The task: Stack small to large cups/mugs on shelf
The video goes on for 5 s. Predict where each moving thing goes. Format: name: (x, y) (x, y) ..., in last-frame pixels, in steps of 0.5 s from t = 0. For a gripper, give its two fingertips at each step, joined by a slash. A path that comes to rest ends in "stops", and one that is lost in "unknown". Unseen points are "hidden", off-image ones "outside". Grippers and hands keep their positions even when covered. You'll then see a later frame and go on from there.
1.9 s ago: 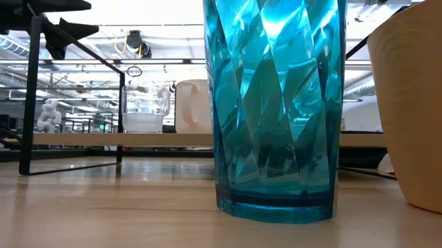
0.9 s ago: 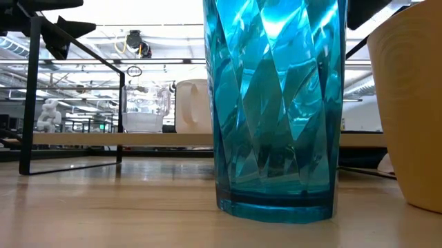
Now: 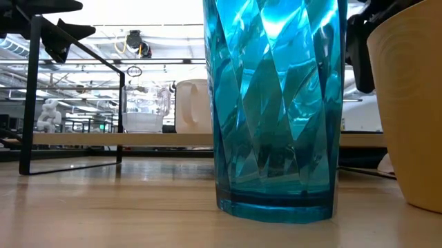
yellow cup: (430, 107) (430, 107) hidden hidden hidden hidden hidden hidden (174, 12) (155, 22) (152, 50)
wooden shelf with black frame: (231, 117) (231, 117) (235, 117) (240, 117) stops
clear glass mug: (144, 107) (144, 107) (151, 107) (157, 107) (165, 107) stops
beige mug: (198, 106) (198, 106) (204, 106) (209, 106) stops
robot's left gripper: (95, 28)/(81, 5) (95, 28)/(81, 5) (95, 28)/(81, 5) (95, 28)/(81, 4) (95, 27)/(81, 4) (95, 28)/(81, 5) (95, 29)/(81, 6) (94, 31)/(81, 9) (94, 34)/(80, 13) stops
robot's right gripper: (416, 47)/(364, 88) (410, 51)/(376, 79) (437, 55)/(435, 56) outside outside outside outside outside (178, 8)/(178, 8) (153, 5)/(153, 5) (151, 44)/(151, 44)

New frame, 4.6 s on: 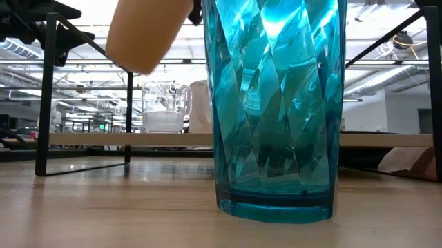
yellow cup: (151, 24) (152, 56) (157, 73) (162, 76) (159, 83) (155, 88) (153, 88) stops
robot's right gripper: (152, 20)/(152, 20) (154, 54)/(154, 54) (159, 66)/(159, 66) (161, 67)/(161, 68) (157, 64)/(157, 65) (155, 63)/(157, 67) (157, 66)/(158, 70) (156, 63)/(157, 68) (157, 20)/(157, 25) outside outside

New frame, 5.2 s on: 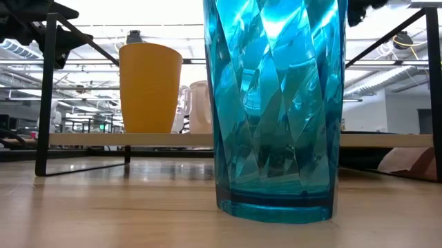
robot's left gripper: (92, 36)/(77, 13) (99, 35)/(92, 17) (99, 30)/(91, 12) (99, 31)/(91, 13) (99, 31)/(91, 13) (99, 35)/(91, 18) stops
robot's right gripper: outside/(320, 4) (311, 11)/(310, 15) (280, 31)/(284, 33) (276, 82)/(279, 84) (277, 111)/(280, 114) (276, 114)/(279, 116) (280, 121)/(283, 124) (278, 128)/(280, 130) (280, 130)/(280, 130) (266, 71)/(266, 71) outside

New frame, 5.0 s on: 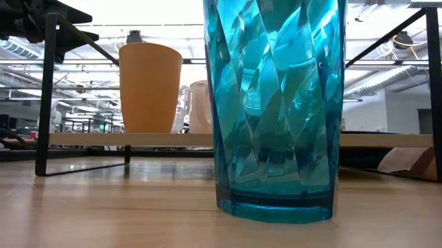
dark round mug: (283, 3) (282, 21) (278, 11) (267, 18) (252, 38) (245, 67) (242, 74) (239, 81) (235, 82) (231, 85) (231, 85)
robot's right gripper: outside (271, 14)/(270, 15) outside (252, 15)/(251, 15) (236, 24)/(235, 25) (226, 52)/(225, 52) (222, 62)/(221, 62) (223, 73)/(222, 73) (221, 75)/(218, 75) (223, 69)/(218, 69) (231, 21)/(227, 22)

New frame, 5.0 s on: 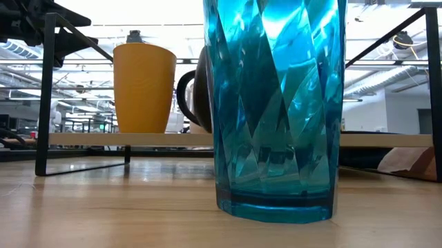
blue faceted tumbler: (276, 96) (276, 96) (276, 96) (276, 96) (276, 96) (276, 96) (276, 96) (270, 96) (263, 96) (248, 96) (239, 76)
robot's left gripper: (98, 40)/(90, 21) (98, 39)/(89, 20) (98, 33)/(89, 13) outside outside outside outside (228, 14)/outside (231, 34)/outside (236, 16)/outside outside
robot's right gripper: (231, 21)/(227, 22) outside outside outside outside outside outside stops

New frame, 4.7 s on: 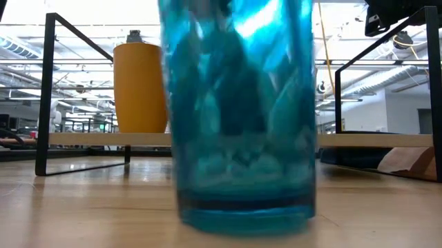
blue faceted tumbler: (240, 96) (238, 62) (294, 0) (298, 6) (302, 17) (307, 34) (311, 50) (313, 55) (310, 60) (308, 64) (309, 65)
robot's left gripper: (238, 5)/outside outside outside outside outside outside (307, 15)/(307, 14) (308, 19)/(308, 18) (306, 22)/(306, 22) (306, 30)/(306, 30) (306, 32)/(306, 30)

